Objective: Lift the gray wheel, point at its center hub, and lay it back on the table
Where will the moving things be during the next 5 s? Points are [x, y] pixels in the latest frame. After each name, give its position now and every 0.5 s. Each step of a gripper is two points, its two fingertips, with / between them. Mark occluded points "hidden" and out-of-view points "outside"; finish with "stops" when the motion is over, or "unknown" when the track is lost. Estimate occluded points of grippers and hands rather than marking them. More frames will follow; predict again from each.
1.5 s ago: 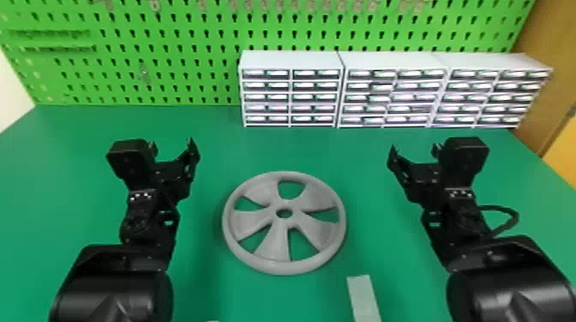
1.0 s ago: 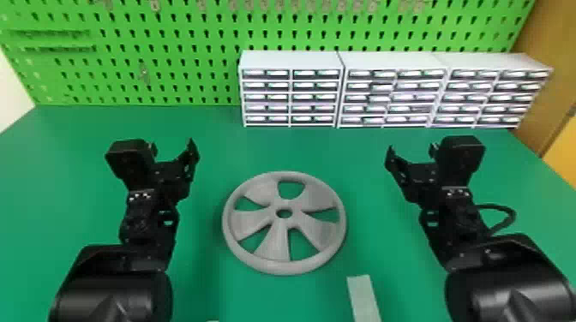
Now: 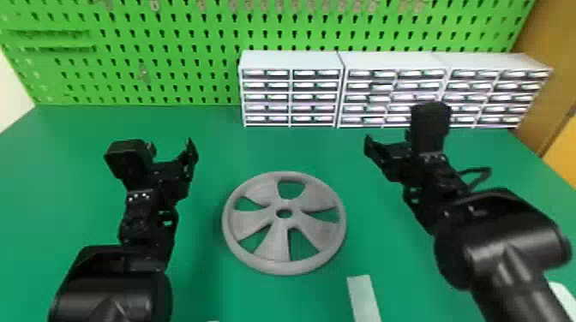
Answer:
robot's right gripper: [371, 134]/[406, 130] [350, 127]/[384, 122] [335, 137]/[367, 132] [317, 164]/[347, 161] [320, 181]/[349, 181] [327, 191]/[356, 192] [329, 198]/[358, 198] [323, 205]/[351, 203] [326, 209]/[354, 206] [332, 211]/[349, 208] [339, 211]/[343, 210]

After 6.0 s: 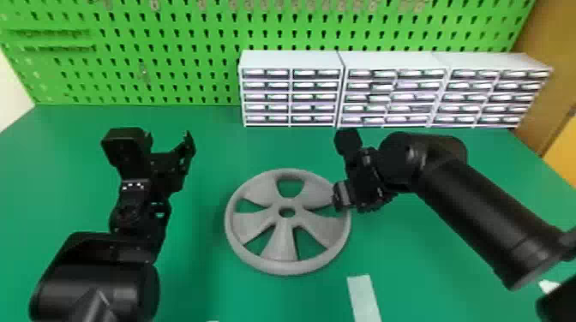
gray wheel: [288, 219] [286, 199] [284, 160] [283, 131] [281, 103] [284, 86] [289, 89] [293, 88] [297, 88] [300, 87] [301, 87]
robot's left gripper: [154, 134]/[188, 133] [154, 135]/[187, 134] [152, 136]/[186, 135] [153, 137]/[186, 135] [154, 137]/[187, 136] [155, 137]/[189, 136] [159, 136]/[192, 135] [162, 137]/[195, 136] [173, 138]/[198, 137] [192, 140]/[193, 140] [200, 140]/[200, 140]
robot's right gripper: [339, 206]/[343, 205] [337, 182]/[341, 182] [337, 143]/[341, 142] [341, 110]/[346, 109] [342, 90]/[347, 90] [350, 76]/[355, 76] [356, 80]/[361, 79] [367, 76]/[373, 76] [368, 79]/[373, 78] stops

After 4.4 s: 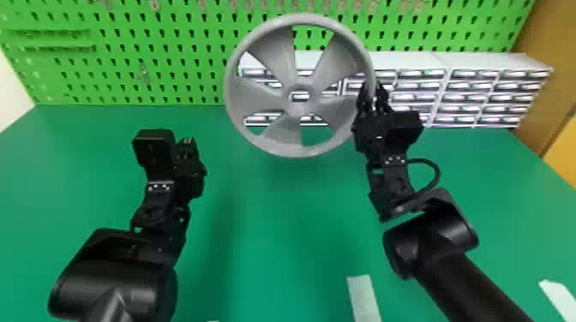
robot's left gripper: [192, 139]/[192, 139] [196, 139]/[197, 139] [214, 139]/[215, 139] [249, 143]/[250, 143] [298, 156]/[298, 156] [309, 138]/[310, 138] [301, 120]/[302, 120] [298, 106]/[298, 106] [294, 104]/[294, 104] stops

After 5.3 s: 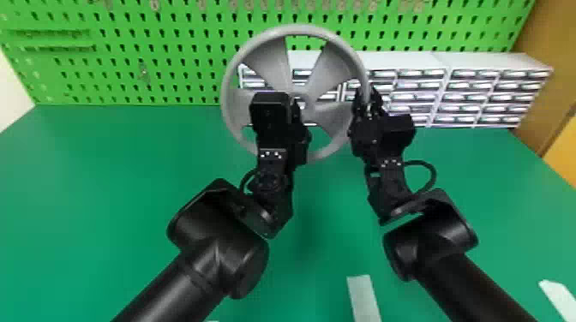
gray wheel: [295, 94] [295, 94] [296, 94] [296, 94] [296, 95] [297, 98] [297, 100] [296, 106] [294, 113] [292, 123] [297, 144]
robot's left gripper: [294, 100]/[295, 100] [294, 100]/[294, 100] [293, 100]/[294, 100] [293, 101]/[294, 101] [295, 104]/[296, 104] [297, 110]/[298, 110] [284, 117]/[285, 117] [274, 129]/[274, 129] [267, 131]/[268, 131] stops
robot's right gripper: [363, 84]/[368, 84] [363, 84]/[368, 84] [363, 84]/[368, 84] [363, 84]/[368, 84] [363, 85]/[368, 84] [362, 88]/[368, 87] [362, 90]/[368, 89] [364, 89]/[369, 88] [361, 95]/[366, 94] [350, 111]/[355, 110] [352, 126]/[357, 125]

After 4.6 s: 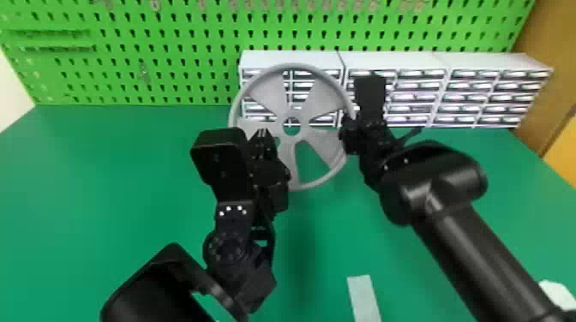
gray wheel: [292, 127] [299, 148] [305, 169] [309, 192] [310, 203] [311, 207] stops
robot's left gripper: [267, 131]/[267, 131] [267, 130]/[268, 130] [266, 130]/[267, 129] [266, 128]/[267, 128] [267, 129]/[268, 129] [268, 129]/[268, 129] [268, 129]/[269, 129] [268, 129]/[269, 129] [268, 130]/[268, 130] [265, 132]/[266, 132] [222, 128]/[223, 128]
robot's right gripper: [349, 114]/[354, 113] [356, 130]/[360, 130] [359, 158]/[364, 158] [362, 182]/[366, 181] [363, 195]/[367, 194] [364, 201]/[368, 201] [364, 202]/[369, 202] [357, 203]/[377, 202] [349, 201]/[386, 201] [348, 199]/[385, 200] [345, 184]/[381, 183]

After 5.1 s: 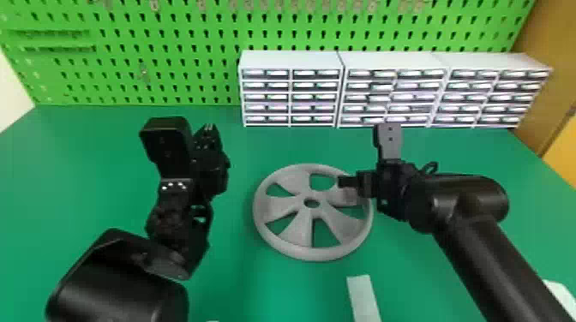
robot's left gripper: [216, 126]/[216, 126] [180, 125]/[188, 125] [165, 128]/[190, 127] [163, 134]/[197, 132] [164, 140]/[196, 136] [167, 140]/[199, 137] [172, 139]/[204, 135] [163, 40]/[200, 43] outside outside outside
robot's right gripper: [342, 178]/[378, 177] [337, 153]/[373, 148] [342, 139]/[381, 134] [349, 130]/[390, 125] [357, 127]/[400, 123] [360, 128]/[403, 124] [366, 125]/[409, 122] [376, 42]/[426, 38] outside outside outside

